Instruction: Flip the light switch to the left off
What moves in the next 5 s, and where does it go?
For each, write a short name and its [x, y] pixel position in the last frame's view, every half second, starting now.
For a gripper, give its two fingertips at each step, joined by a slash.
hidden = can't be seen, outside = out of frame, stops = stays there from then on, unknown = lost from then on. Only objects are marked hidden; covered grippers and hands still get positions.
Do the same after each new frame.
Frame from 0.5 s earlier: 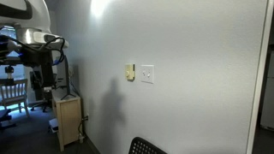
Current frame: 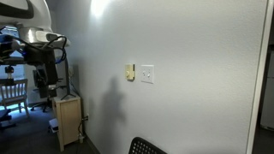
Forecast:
gripper: [54, 96]/[46, 97] [85, 86]/[72, 92] [98, 79]/[83, 85] [100, 78]/[85, 85] [118, 68]/[102, 78] [135, 69]/[124, 78] [136, 69]/[127, 78] [137, 68]/[130, 78] [141, 69]/[134, 79] [143, 73]/[137, 83] [142, 70]/[136, 80]

